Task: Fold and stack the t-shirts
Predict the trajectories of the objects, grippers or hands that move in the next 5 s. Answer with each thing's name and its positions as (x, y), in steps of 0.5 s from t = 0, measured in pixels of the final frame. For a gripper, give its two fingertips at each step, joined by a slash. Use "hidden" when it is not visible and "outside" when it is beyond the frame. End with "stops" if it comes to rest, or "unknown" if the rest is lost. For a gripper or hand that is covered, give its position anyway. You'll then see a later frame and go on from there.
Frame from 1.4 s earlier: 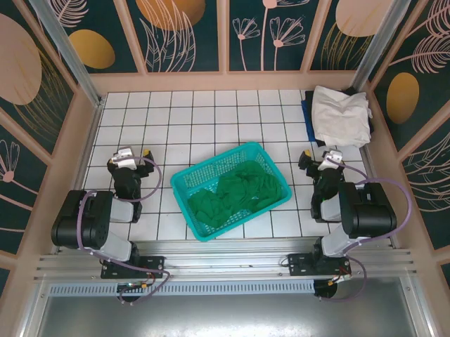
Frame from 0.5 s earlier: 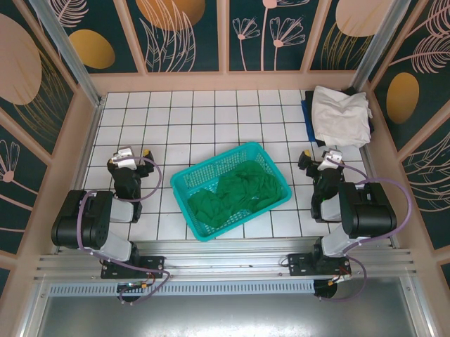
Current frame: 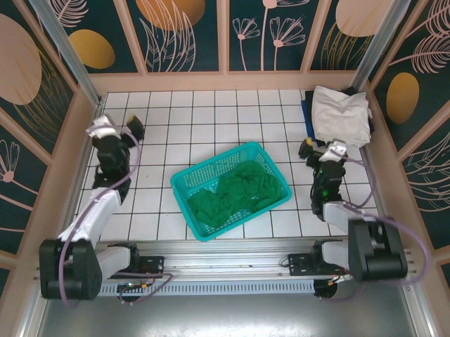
teal plastic basket: (231, 191) (231, 191) (231, 191) (231, 191) (220, 174) (149, 132) (116, 124) (111, 119) (108, 117) stops
green t-shirt: (236, 194) (236, 194) (236, 194) (236, 194) (226, 177) (159, 132) (127, 124) (122, 120) stops
left gripper: (99, 119)/(132, 117) (157, 154)/(174, 162) (215, 190)/(217, 208) (236, 210)/(237, 228) (226, 199)/(229, 204) (180, 142)/(184, 144) (148, 126)/(152, 127) (142, 119)/(148, 120) (126, 103)/(140, 104) (111, 102)/(131, 105) (113, 111)/(124, 113)
right gripper: (309, 140)/(337, 146) (309, 149)/(337, 155) (310, 158)/(336, 164) (311, 161)/(336, 168) (311, 160)/(337, 166) (311, 160)/(337, 166) (310, 161)/(335, 167) (311, 159)/(336, 165) (310, 158)/(336, 164) (308, 158)/(333, 164) (306, 158)/(331, 164)

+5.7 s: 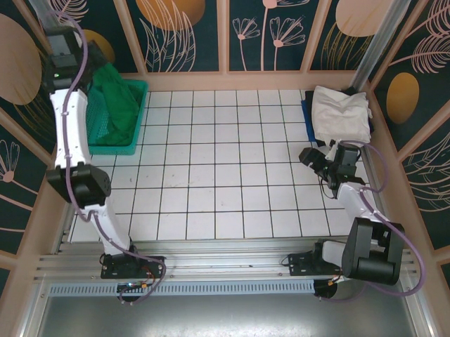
green t-shirt: (117, 105) (142, 89) (206, 140) (236, 181) (236, 181) (237, 178) (240, 171) (244, 163) (248, 156) stops
left gripper: (93, 63)/(97, 62) (110, 2)/(115, 1) (144, 46)/(156, 45) (165, 127)/(185, 129) (190, 166)/(202, 175) (208, 187)/(214, 198) (214, 180)/(218, 189) (219, 174)/(223, 179) (221, 160)/(224, 163) (220, 145)/(224, 148) (228, 149)/(231, 152)
right gripper: (307, 154)/(333, 160) (307, 147)/(334, 154) (296, 153)/(322, 159) (276, 171)/(298, 171) (263, 187)/(278, 178) (260, 190)/(269, 178) (269, 176)/(276, 168) (278, 162)/(283, 157) (287, 156)/(291, 155) (291, 164)/(298, 164) (286, 171)/(299, 169)

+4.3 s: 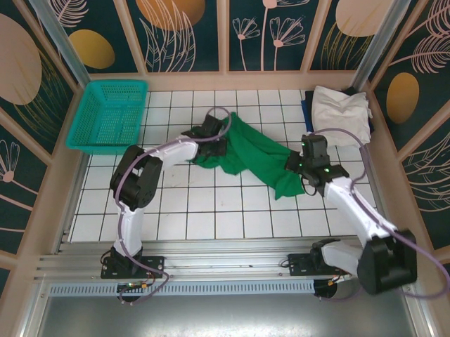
green t-shirt: (250, 153) (251, 154) (251, 155) (248, 155) (239, 151) (230, 148) (227, 144) (231, 140) (235, 136) (240, 108) (224, 89)
left gripper: (217, 144)/(221, 147) (225, 147)/(228, 151) (232, 151)/(236, 154) (231, 157)/(235, 160) (218, 165)/(221, 169) (204, 174)/(207, 177) (189, 161)/(193, 164) (174, 117)/(178, 119) (159, 73)/(164, 73) (167, 30)/(171, 29) (146, 59)/(151, 58)
right gripper: (293, 161)/(298, 161) (288, 168)/(299, 167) (283, 174)/(299, 172) (274, 180)/(292, 176) (260, 183)/(273, 180) (247, 186)/(253, 183) (245, 175)/(248, 173) (260, 142)/(264, 141) (275, 110)/(279, 109) (290, 64)/(294, 64) (283, 100)/(287, 101)

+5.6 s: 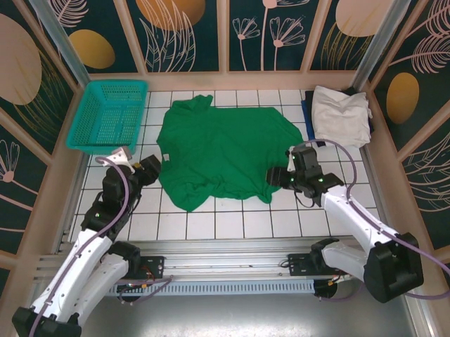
left gripper: (131, 160)/(154, 160) (146, 152)/(163, 153) (162, 145)/(171, 146) (173, 138)/(177, 140) (169, 136)/(173, 138) (169, 134)/(172, 136) (169, 134)/(172, 136) (169, 134)/(172, 136) (169, 132)/(172, 134) (163, 143)/(176, 147) (172, 175)/(182, 186)
right gripper: (274, 177)/(294, 176) (278, 174)/(292, 172) (282, 171)/(290, 169) (286, 169)/(293, 167) (292, 171)/(306, 171) (288, 177)/(302, 181) (290, 176)/(299, 179) (292, 174)/(297, 176) (301, 197)/(306, 199) (287, 170)/(301, 175) (287, 153)/(294, 156)

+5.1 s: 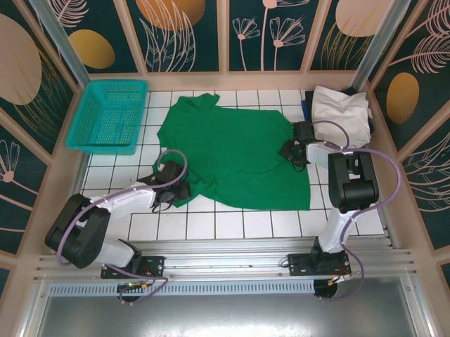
left gripper: (175, 182)/(183, 195) (170, 184)/(175, 189) (167, 190)/(171, 193) (177, 194)/(181, 198) (190, 197)/(194, 201) (195, 197)/(199, 202) (186, 190)/(191, 199) (179, 186)/(184, 195) stops
right gripper: (288, 151)/(292, 153) (288, 148)/(292, 150) (286, 159)/(300, 164) (287, 167)/(304, 173) (289, 174)/(306, 180) (292, 181)/(309, 187) (297, 186)/(313, 193) (301, 191)/(316, 198) stops

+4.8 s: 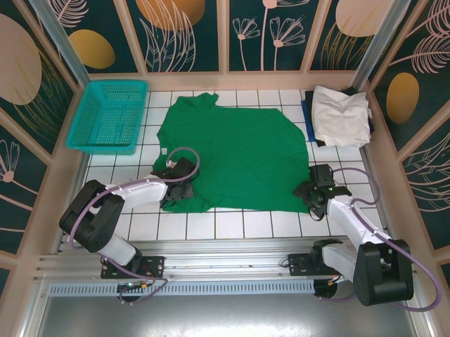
left gripper: (181, 189)/(185, 193) (178, 184)/(184, 196) (180, 188)/(184, 194) (179, 188)/(183, 194) (177, 187)/(182, 195) (176, 185)/(181, 197) (175, 186)/(181, 198) (178, 181)/(183, 193) (179, 184)/(183, 191) (177, 183)/(180, 187) (174, 176)/(177, 180)
right gripper: (300, 191)/(315, 198) (300, 190)/(315, 197) (300, 190)/(315, 197) (299, 190)/(315, 197) (299, 190)/(315, 197) (299, 190)/(314, 197) (298, 190)/(314, 197) (298, 190)/(314, 197) (298, 190)/(313, 197) (297, 193)/(312, 200) (297, 198)/(311, 207)

